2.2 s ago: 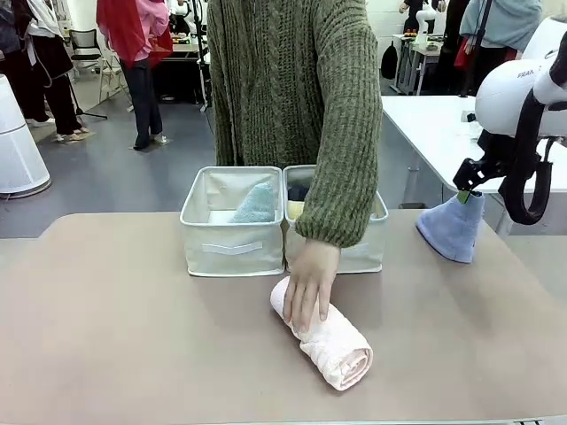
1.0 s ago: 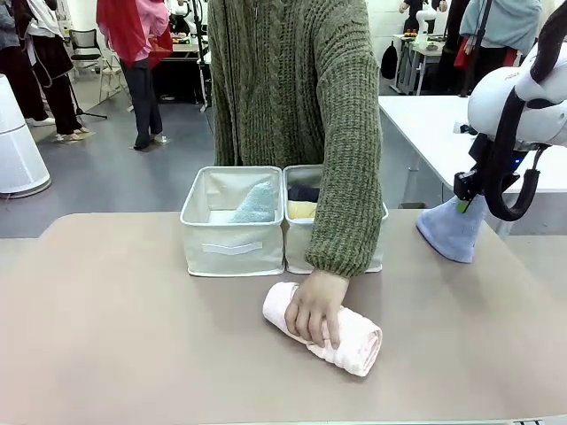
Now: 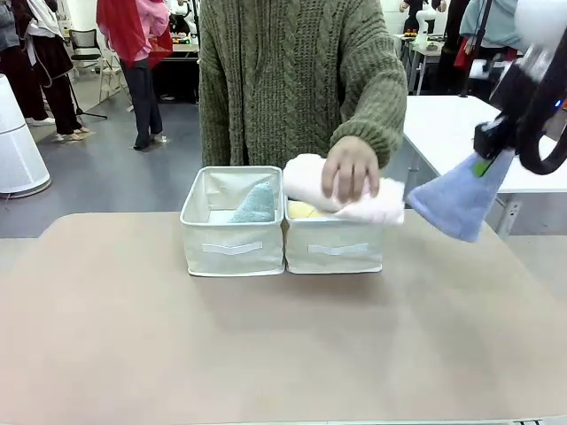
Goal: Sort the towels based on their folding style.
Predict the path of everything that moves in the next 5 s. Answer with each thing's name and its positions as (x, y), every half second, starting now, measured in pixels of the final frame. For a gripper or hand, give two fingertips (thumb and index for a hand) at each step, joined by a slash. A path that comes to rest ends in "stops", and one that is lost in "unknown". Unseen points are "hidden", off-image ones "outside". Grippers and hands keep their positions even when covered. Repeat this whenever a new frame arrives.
rolled pink towel: (344, 190) (353, 189) (351, 194) (338, 202) (337, 212) (335, 227) stops
blue triangular folded towel: (461, 195) hidden hidden hidden hidden hidden hidden hidden (550, 176) (538, 168) (459, 128)
hand on the right: (331, 170)/(327, 197) (341, 171)/(338, 198) (337, 180)/(336, 206) (323, 190)/(323, 215) (323, 199)/(324, 221) (323, 213)/(326, 233) (326, 203)/(330, 222) (329, 194)/(334, 211) (365, 162)/(368, 177) outside outside
hand on the left: outside outside outside outside outside (297, 124)/(304, 134) (298, 131)/(307, 142) (300, 138)/(310, 150) (274, 151)/(278, 160) outside outside
robot's right gripper: (484, 174)/(477, 175) outside outside outside outside outside outside outside outside outside (472, 84)/(464, 90)

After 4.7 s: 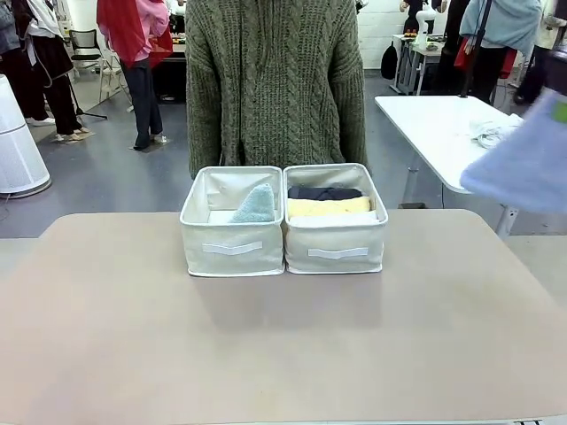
blue triangular folded towel: (530, 161) (411, 106) (364, 110) (344, 112) (315, 118) (267, 127) (257, 133) (246, 160) (243, 175) (243, 185) (244, 197)
hand on the right: outside outside (380, 223)/(383, 241) (384, 224)/(388, 241) (389, 224)/(394, 242) (393, 225)/(397, 242) (394, 225)/(398, 243) (394, 225)/(398, 243) (391, 224)/(395, 242) (388, 224)/(392, 241) (385, 223)/(388, 241)
robot's right gripper: outside (430, 65)/(423, 71) (365, 69)/(360, 74) (359, 70)/(353, 74) (326, 68)/(323, 73) (278, 94)/(277, 99) (276, 96)/(275, 100) (259, 128)/(259, 133) (259, 135)/(259, 140) (259, 150)/(259, 154) (258, 166)/(258, 171)

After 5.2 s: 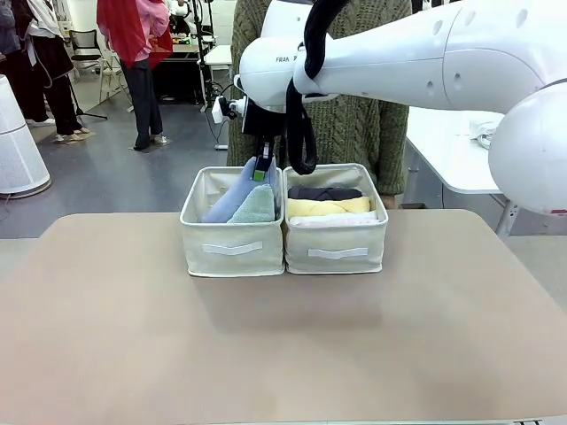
robot's right gripper: (258, 173)/(258, 177) (259, 184)/(259, 188) (261, 178)/(260, 193) (260, 178)/(259, 192) (261, 172)/(259, 193) (260, 164)/(258, 185) (282, 112)/(277, 135) (354, 144)/(344, 172) (380, 150)/(368, 179) (381, 146)/(371, 174) (478, 71)/(491, 99)

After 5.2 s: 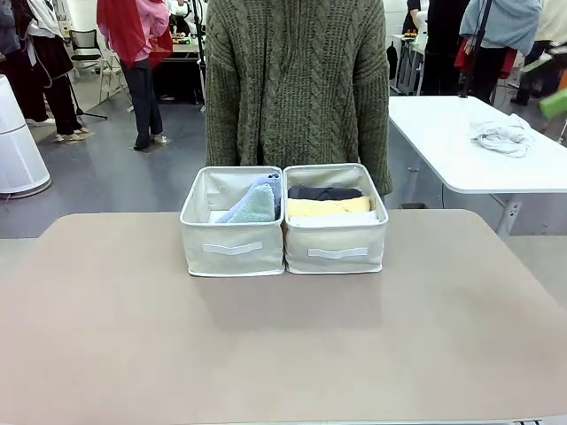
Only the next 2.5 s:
robot's right gripper: (527, 84)/(546, 111) outside outside stops

